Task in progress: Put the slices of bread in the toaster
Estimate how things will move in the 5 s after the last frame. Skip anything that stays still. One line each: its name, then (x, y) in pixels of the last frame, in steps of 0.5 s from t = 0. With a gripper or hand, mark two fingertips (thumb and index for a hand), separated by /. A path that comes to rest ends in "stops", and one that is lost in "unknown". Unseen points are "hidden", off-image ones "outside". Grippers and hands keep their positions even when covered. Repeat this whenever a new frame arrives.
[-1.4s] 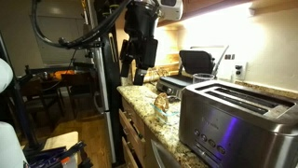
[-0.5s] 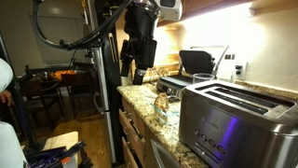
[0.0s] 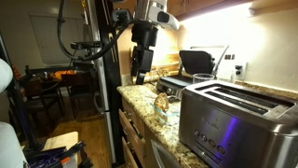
gripper: (139, 84)/(133, 76) (142, 88)/(141, 81) (144, 89)/(146, 84) (147, 95)/(151, 90) (149, 102)/(155, 96) (152, 102)/(158, 98) (152, 108)/(160, 103) (153, 110)/(162, 105) (155, 108)/(163, 104) (158, 109)/(162, 106) (160, 108)/(162, 107)

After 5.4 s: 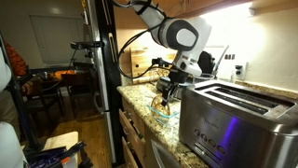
bread slice: (162, 109) (164, 109) (165, 108) (166, 105) (168, 96) (174, 85) (181, 73) (191, 65) (200, 68) (207, 77) (212, 79)
gripper: (163, 106)/(164, 105) (164, 105)/(165, 104) (167, 103)/(168, 103) (168, 101)/(169, 101) (169, 92)/(170, 92) (170, 77)/(172, 77) (178, 65)/(180, 65) (191, 51)/(194, 51) (196, 53)/(198, 53) (206, 65)/(208, 65) (211, 69)/(214, 68)

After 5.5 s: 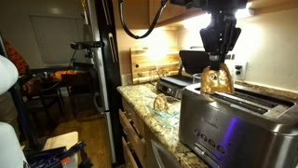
bread slice: (217, 81) (219, 84) (221, 89) hidden hidden hidden hidden hidden hidden hidden hidden
human hand: (24, 91)/(27, 95) (24, 91)/(27, 95) (24, 91)/(27, 95) (24, 91)/(27, 95) (24, 91)/(27, 95) (23, 91)/(26, 95) outside (3, 99)/(8, 102) (1, 100)/(3, 103) stops
gripper: (216, 71)/(218, 70) (217, 72)/(220, 71) (220, 80)/(223, 79) (215, 82)/(227, 78) (205, 79)/(224, 72) (195, 77)/(212, 71) (185, 75)/(198, 70) (176, 72)/(183, 68) (170, 71)/(170, 69) (171, 76)/(165, 72) (170, 79)/(160, 74)

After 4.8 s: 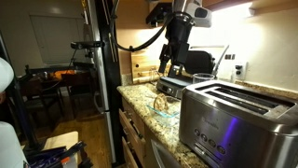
gripper: (171, 78)/(161, 73) (169, 81)/(157, 76) (168, 86)/(155, 80) (164, 91)/(151, 85) (162, 94)/(149, 88) (165, 95)/(152, 89) (168, 97)/(154, 91) (168, 98)/(155, 92) (168, 99)/(155, 92) (166, 99)/(157, 95) (168, 99)/(156, 93)

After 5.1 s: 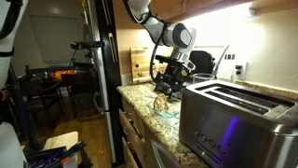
bread slice: (161, 104) (161, 104) (162, 104) (164, 106) (166, 106) (168, 106) (176, 96) (183, 85) (189, 74) (197, 68) (217, 66)
gripper: (169, 99)/(156, 92) (169, 101)/(156, 94) (168, 102)/(158, 96) (165, 102)/(161, 99) (165, 100)/(163, 99) (168, 100)/(166, 99) (176, 91)/(174, 90) (182, 78)/(180, 78) (188, 65)/(186, 64) (195, 60)/(193, 59) (215, 57)/(213, 56)

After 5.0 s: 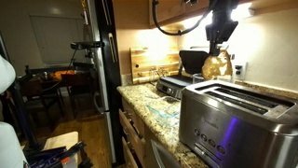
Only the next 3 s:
bread slice: (217, 66) (230, 67) (235, 77) (235, 86) (238, 90) (240, 95) (243, 99)
gripper: (215, 57)/(213, 56) (228, 56)/(226, 55) (233, 66)/(231, 64) (234, 76)/(233, 73) (234, 80)/(231, 74) (227, 74)/(219, 63) (225, 74)/(215, 62)

